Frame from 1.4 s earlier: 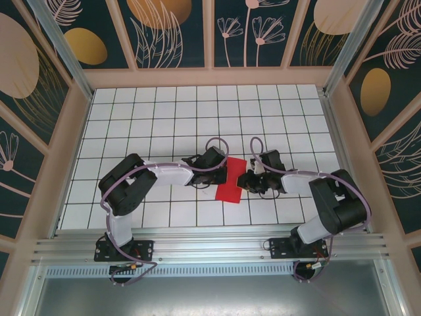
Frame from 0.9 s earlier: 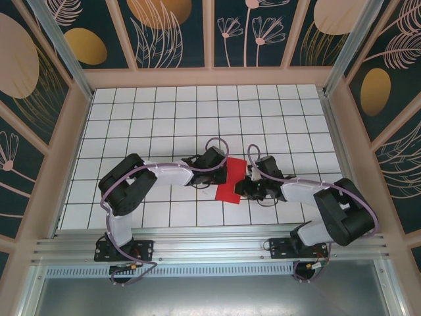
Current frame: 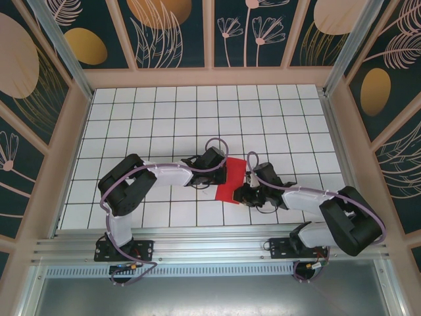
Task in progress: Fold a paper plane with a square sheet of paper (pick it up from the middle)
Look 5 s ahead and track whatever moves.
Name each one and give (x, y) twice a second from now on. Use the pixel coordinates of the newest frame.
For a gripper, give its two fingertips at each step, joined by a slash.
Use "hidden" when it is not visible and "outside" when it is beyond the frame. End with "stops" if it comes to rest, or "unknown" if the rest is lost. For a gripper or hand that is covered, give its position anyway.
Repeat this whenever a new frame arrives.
red folded paper: (231, 180) (230, 180) (229, 180) (229, 180) (229, 180) (229, 180) (228, 179) (225, 179) (222, 179) stops
robot's left gripper: (223, 178)/(223, 178) (221, 179)/(221, 179) (214, 175)/(220, 174) (215, 178)/(223, 176) (216, 182)/(224, 179) (222, 178)/(228, 176) (225, 173)/(225, 173) (218, 174)/(218, 174) stops
robot's right gripper: (233, 198)/(236, 199) (238, 197)/(242, 199) (242, 177)/(246, 179) (239, 178)/(245, 180) (241, 175)/(246, 177) (244, 180)/(249, 182) (240, 180)/(248, 182) (219, 197)/(230, 191) (209, 199)/(219, 191) (213, 198)/(220, 192) (217, 193)/(217, 193)

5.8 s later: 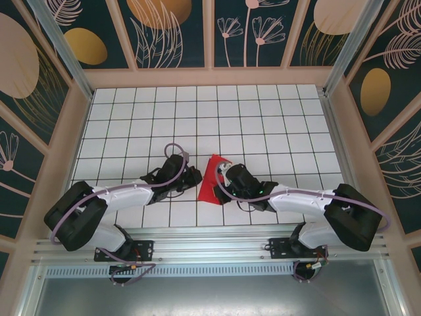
robot's left gripper: (200, 176)/(201, 176) (206, 184)/(206, 184) (210, 190)/(210, 190) (209, 189)/(209, 189) (209, 189)/(209, 189) (209, 189)/(209, 189) (209, 189)/(209, 189) (209, 189)/(209, 189) (209, 189)/(209, 189) (209, 189)/(209, 189) (204, 188)/(205, 187)
robot's right gripper: (215, 189)/(215, 189) (217, 188)/(217, 188) (217, 188)/(217, 188) (222, 185)/(222, 185) stops

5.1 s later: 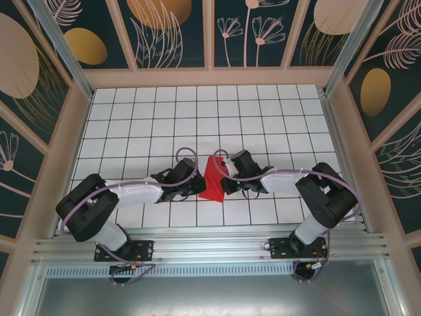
robot's left gripper: (203, 186)/(204, 185) (212, 177)/(214, 176) (215, 181)/(217, 180) (214, 183)/(216, 181) (214, 181)/(216, 180) (208, 181)/(208, 181) (206, 185)/(206, 185) (213, 176)/(213, 176) (213, 177)/(213, 177) stops

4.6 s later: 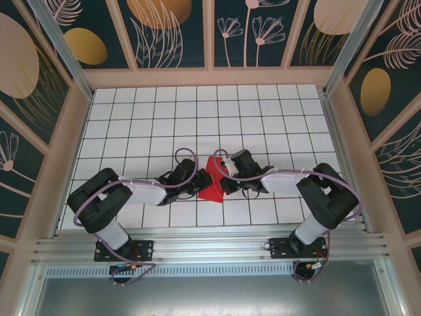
robot's right gripper: (222, 184)/(222, 184) (221, 183)/(221, 183) (221, 184)/(221, 184) (221, 184)/(221, 184) (220, 184)/(222, 183) (215, 180)/(217, 180) (215, 192)/(215, 192) (215, 196)/(215, 196) (216, 199)/(217, 198) (220, 201)/(221, 201) (221, 197)/(222, 197)

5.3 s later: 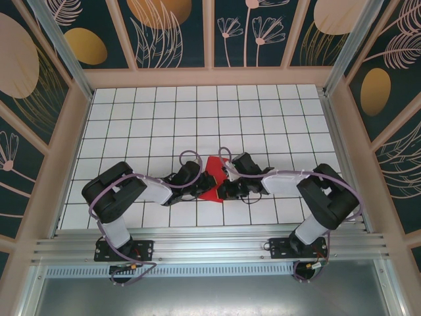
robot's left gripper: (215, 182)/(215, 182) (212, 180)/(212, 180) (208, 175)/(208, 175) (199, 167)/(200, 166) (218, 175)/(218, 175) (214, 179)/(214, 179) (214, 179)/(214, 179) (214, 179)/(214, 179) (214, 179)/(214, 179) (214, 170)/(215, 169) (213, 179)/(213, 179)
robot's right gripper: (218, 196)/(219, 196) (220, 197)/(220, 197) (219, 197)/(220, 197) (219, 197)/(220, 197) (220, 197)/(220, 197) (217, 192)/(218, 192) (215, 195)/(216, 195) (218, 200)/(219, 200) (225, 203)/(226, 203) (225, 184)/(232, 185) (223, 184)/(230, 186)

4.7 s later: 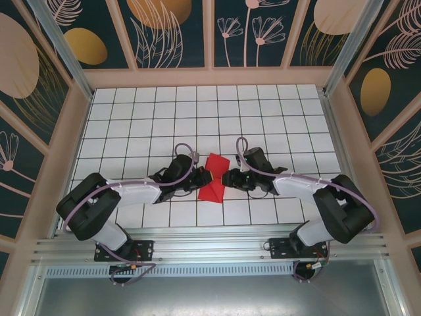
red folded paper: (214, 178) (214, 179) (213, 180) (213, 180) (213, 180) (212, 180) (212, 180) (218, 174) (236, 166) (239, 176) (232, 178)
robot's left gripper: (212, 177)/(212, 177) (214, 181)/(214, 181) (213, 184)/(213, 184) (213, 184)/(213, 184) (213, 184)/(213, 184) (213, 184)/(213, 184) (212, 184)/(212, 184) (208, 179)/(210, 178) (187, 168)/(190, 167) (168, 171)/(171, 169) (172, 175)/(176, 172)
robot's right gripper: (222, 181)/(230, 183) (222, 183)/(229, 185) (221, 182)/(228, 184) (220, 181)/(227, 183) (219, 180)/(225, 182) (218, 180)/(223, 182) (218, 183)/(220, 184) (223, 182)/(223, 182) (248, 162)/(248, 162) (231, 183)/(232, 182) (214, 180)/(224, 178)

